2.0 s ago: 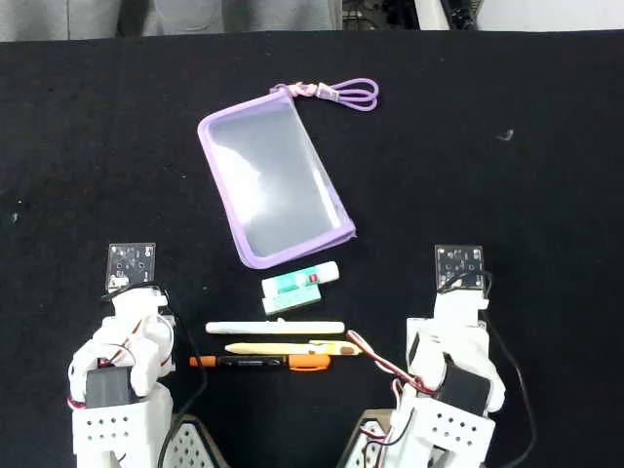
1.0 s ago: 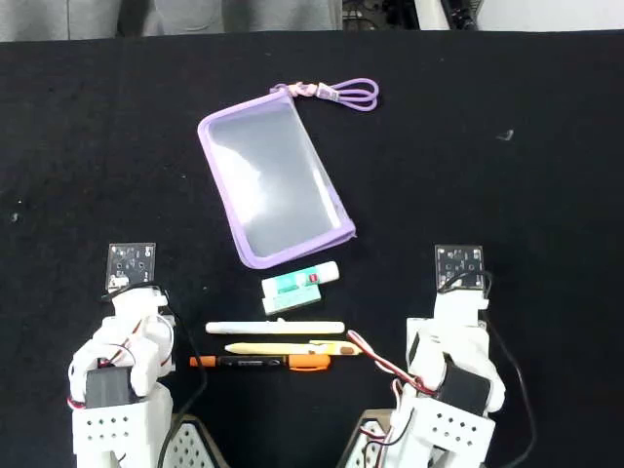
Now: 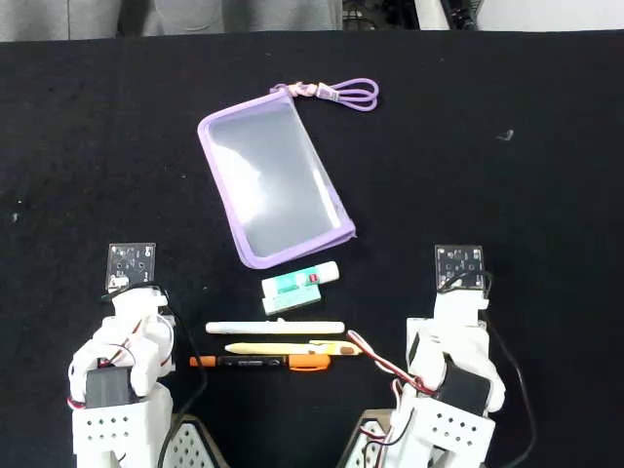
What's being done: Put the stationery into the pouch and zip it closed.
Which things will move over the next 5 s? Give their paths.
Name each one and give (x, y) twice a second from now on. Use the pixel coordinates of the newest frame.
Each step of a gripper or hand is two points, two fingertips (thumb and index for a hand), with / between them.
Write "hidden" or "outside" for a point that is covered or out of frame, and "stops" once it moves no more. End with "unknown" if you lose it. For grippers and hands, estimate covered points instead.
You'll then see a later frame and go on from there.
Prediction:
right gripper: (436, 322)/(444, 322) (436, 322)/(444, 322) (438, 305)/(448, 304) (453, 251)/(503, 237) (453, 153)/(503, 126) (428, 124)/(470, 102) (398, 114)/(434, 101) (368, 104)/(397, 100) (364, 112)/(378, 111) (380, 137)/(390, 132) (409, 124)/(419, 120)
human hand: outside outside outside outside outside outside outside (309, 456)/(326, 398) (327, 466)/(335, 441) outside outside

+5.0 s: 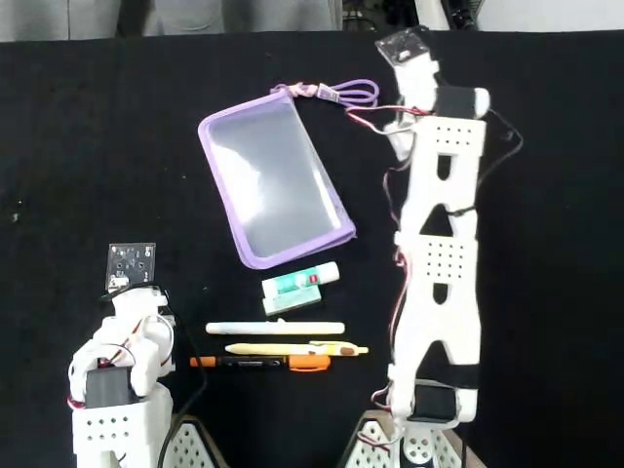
clear purple zip pouch: (276, 179) (276, 179) (276, 179) (276, 179) (276, 179) (276, 179) (276, 179) (276, 179) (277, 179) (282, 181) (289, 184)
left gripper: (149, 312)/(156, 312) (149, 312)/(156, 312) (149, 312)/(156, 312) (149, 312)/(156, 312) (147, 285)/(154, 286) (140, 235)/(147, 237) (131, 210)/(137, 212) (145, 185)/(152, 187) (180, 151)/(187, 153) (201, 140)/(209, 141) (215, 138)/(224, 139)
right gripper: (409, 124)/(419, 120) (409, 101)/(419, 98) (411, 83)/(421, 82) (422, 95)/(432, 93) (430, 139)/(440, 137) (430, 182)/(440, 179) (425, 222)/(436, 219) (420, 257)/(432, 254) (414, 279)/(426, 275) (426, 259)/(451, 261) (440, 235)/(478, 244)

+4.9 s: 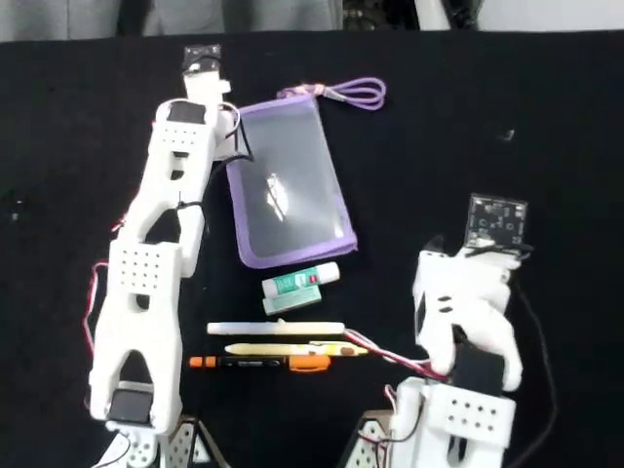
clear purple zip pouch: (287, 183) (299, 185) (310, 182) (315, 181) (315, 181) (317, 180) (364, 152) (403, 140) (418, 151) stops
left gripper: (215, 137)/(223, 137) (221, 147)/(231, 146) (243, 158)/(253, 157) (217, 144)/(226, 142) (140, 137)/(148, 133) (124, 146)/(131, 141) (125, 147)/(132, 142) (161, 148)/(168, 143) (170, 148)/(177, 143) stops
right gripper: (440, 235)/(478, 244) (441, 235)/(479, 244) (441, 236)/(479, 244) (425, 229)/(462, 234) (390, 215)/(421, 215) (385, 205)/(405, 204) (409, 203)/(421, 201) (471, 173)/(494, 174) (459, 141)/(491, 146) (439, 136)/(468, 140) (429, 156)/(452, 146)
human hand: outside outside outside outside outside outside outside outside (546, 466)/(552, 454) (484, 466)/(489, 450) outside

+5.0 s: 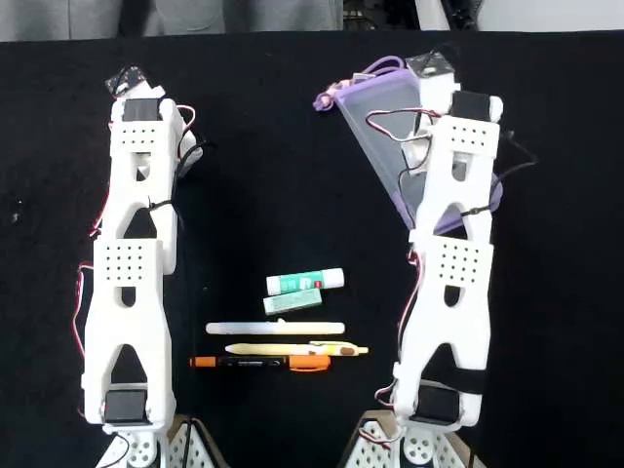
clear purple zip pouch: (417, 154) (419, 156) (402, 172) (392, 182) stops
left gripper: (170, 148)/(177, 143) (170, 148)/(177, 143) (170, 148)/(177, 143) (170, 148)/(177, 143) (170, 148)/(177, 143) (170, 148)/(177, 143) (170, 148)/(177, 143) (168, 148)/(176, 143) (164, 147)/(171, 142) (169, 147)/(177, 142) (202, 148)/(209, 145)
right gripper: (429, 156)/(452, 146) (464, 135)/(491, 133) (449, 155)/(471, 147) (435, 152)/(456, 139) (411, 117)/(436, 105) (390, 105)/(414, 95) (403, 122)/(422, 112) (391, 117)/(406, 108) (362, 112)/(376, 105) (419, 100)/(434, 97) (459, 174)/(475, 168)
human hand: outside (554, 466)/(558, 442) outside outside (413, 464)/(406, 405) (377, 460)/(367, 387) outside outside outside outside outside

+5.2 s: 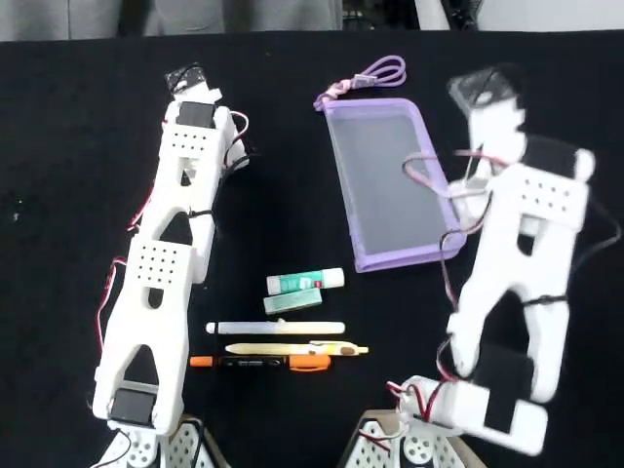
clear purple zip pouch: (392, 184) (392, 184) (392, 184) (393, 183) (393, 180) (393, 181) (393, 183) (393, 183) (393, 183) (393, 180) (395, 166)
left gripper: (215, 149)/(222, 146) (180, 147)/(188, 142) (164, 139)/(172, 135) stops
right gripper: (476, 203)/(491, 197) (459, 258)/(465, 244) (419, 273)/(421, 250) (414, 270)/(416, 246) (409, 264)/(411, 246) (410, 266)/(412, 250) (398, 273)/(401, 254) (398, 273)/(401, 254) (395, 270)/(398, 256) (392, 263)/(394, 254) (394, 246)/(396, 238)

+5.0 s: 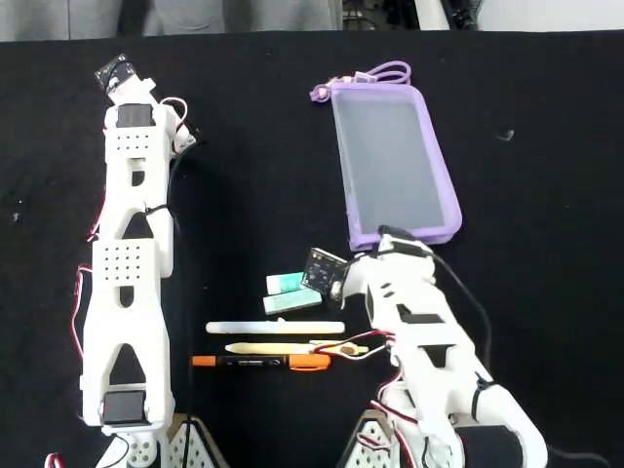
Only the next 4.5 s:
clear purple zip pouch: (395, 166) (395, 160) (397, 165) (406, 193) (416, 218) stops
right gripper: (394, 246)/(396, 238) (393, 239)/(394, 231) (401, 246)/(403, 238) (426, 276)/(427, 268) (449, 306)/(453, 297) (478, 324)/(490, 313) (484, 234)/(539, 205) (482, 163)/(558, 149) (480, 81)/(557, 76) (446, 34)/(503, 33)

